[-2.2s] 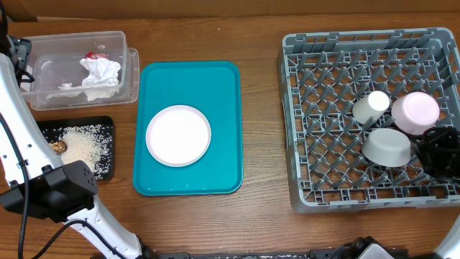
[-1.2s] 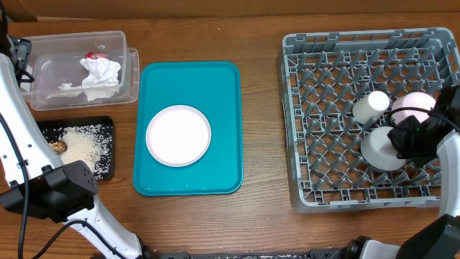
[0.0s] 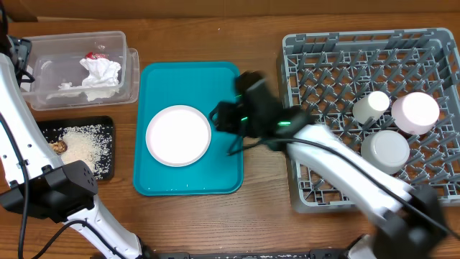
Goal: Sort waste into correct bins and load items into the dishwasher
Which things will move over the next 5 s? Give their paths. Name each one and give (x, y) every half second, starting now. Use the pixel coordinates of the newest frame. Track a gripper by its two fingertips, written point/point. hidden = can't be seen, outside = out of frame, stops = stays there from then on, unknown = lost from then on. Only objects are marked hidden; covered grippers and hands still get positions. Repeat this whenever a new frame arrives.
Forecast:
pale pink plate: (178, 136) (178, 136) (179, 137) (197, 124) (269, 53) (308, 51) (338, 52) (330, 64) (328, 70) stops
robot's right gripper: (208, 127)/(223, 130) (209, 141)/(222, 144) (205, 150)/(213, 151) (214, 141)/(214, 141) (335, 64)/(336, 65) (364, 63)/(365, 63) (362, 68)/(363, 68) (346, 76)/(363, 80) (341, 58)/(387, 78) (376, 158)/(420, 180) (362, 190)/(405, 210)

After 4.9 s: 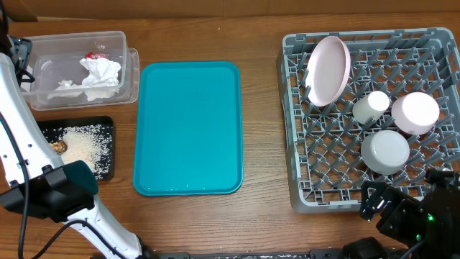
robot's left gripper: (6, 104)/(16, 62) (6, 104)/(16, 62) (6, 104)/(16, 62) (6, 104)/(16, 62) (6, 104)/(16, 62) (6, 104)/(16, 62) (6, 104)/(16, 62) (6, 104)/(16, 62) (45, 104)/(62, 63) (110, 157)/(143, 125) (127, 142)/(161, 128)
robot's right gripper: (363, 187)/(404, 207) (353, 169)/(394, 184) (338, 154)/(375, 155) (325, 146)/(359, 142) (329, 144)/(364, 140) (326, 147)/(362, 143) stops

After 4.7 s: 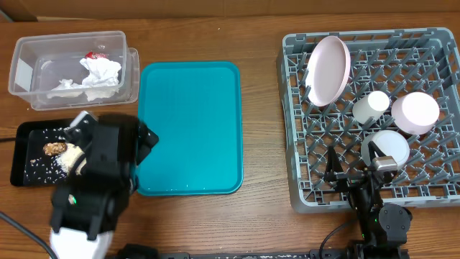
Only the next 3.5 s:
robot's left gripper: (109, 158)/(139, 126) (130, 148)/(166, 143) (130, 153)/(166, 152) (122, 153)/(160, 151) (114, 154)/(154, 151) stops

